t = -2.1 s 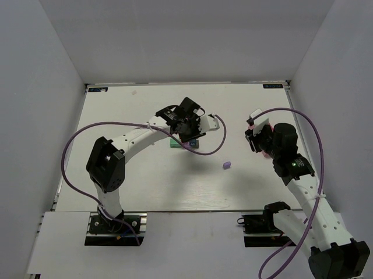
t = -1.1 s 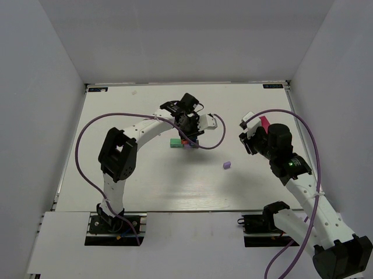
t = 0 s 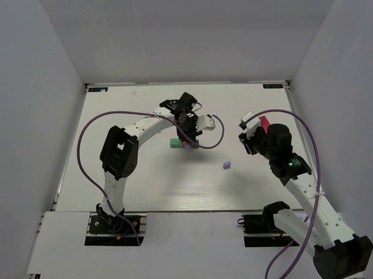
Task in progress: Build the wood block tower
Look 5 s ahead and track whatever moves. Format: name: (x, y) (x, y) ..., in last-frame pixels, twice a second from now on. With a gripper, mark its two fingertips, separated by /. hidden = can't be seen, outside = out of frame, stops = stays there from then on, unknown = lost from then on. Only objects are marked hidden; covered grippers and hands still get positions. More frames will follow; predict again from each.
robot's left gripper: (188, 135)/(189, 141) (188, 136)/(189, 141) (188, 136)/(189, 141) (188, 136)/(188, 141) (188, 136)/(189, 142) (187, 131)/(189, 147) (185, 123)/(190, 140) (158, 129)/(173, 142) (151, 134)/(168, 145) stops
robot's right gripper: (240, 139)/(245, 134) (240, 139)/(245, 134) (240, 139)/(245, 134) (240, 139)/(245, 134) (240, 139)/(245, 134) (240, 139)/(245, 134) (237, 141)/(246, 133) (227, 160)/(230, 149) (227, 170)/(226, 160) (229, 168)/(228, 159) (227, 166)/(226, 158)

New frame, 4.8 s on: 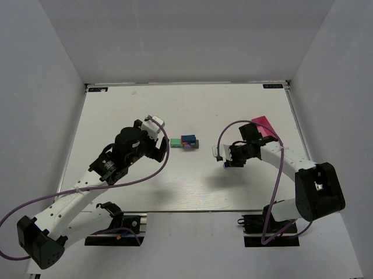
small purple cube: (227, 165) (226, 164) (224, 162) (222, 159) (206, 146) (190, 133) stops
robot's left gripper: (151, 134)/(168, 145) (151, 134)/(168, 145) (151, 134)/(168, 145) (151, 134)/(168, 145) (144, 132)/(162, 143) (141, 131)/(160, 141) stops
robot's right gripper: (228, 165)/(226, 156) (227, 166)/(225, 159) (226, 165)/(225, 162) (222, 161)/(221, 158) (202, 138)/(202, 135) (185, 132)/(185, 130) (187, 133)/(187, 131) stops

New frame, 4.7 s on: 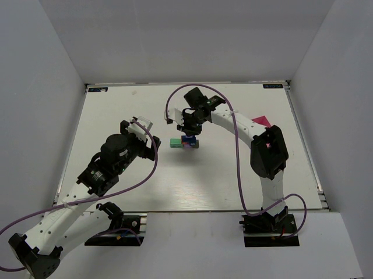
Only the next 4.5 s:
robot's left gripper: (141, 130)/(160, 140) (141, 130)/(160, 140) (141, 130)/(160, 140) (141, 130)/(160, 140) (141, 131)/(160, 141) (152, 135)/(169, 146) (156, 134)/(174, 140) (159, 134)/(177, 141) (156, 137)/(165, 143) (148, 136)/(166, 146)
robot's right gripper: (187, 135)/(187, 133) (187, 136)/(187, 133) (187, 138)/(187, 132) (187, 143)/(187, 127) (198, 141)/(199, 123) (224, 144)/(234, 129) (245, 137)/(245, 137) (244, 138)/(250, 135) (244, 139)/(250, 135) (237, 145)/(253, 133)

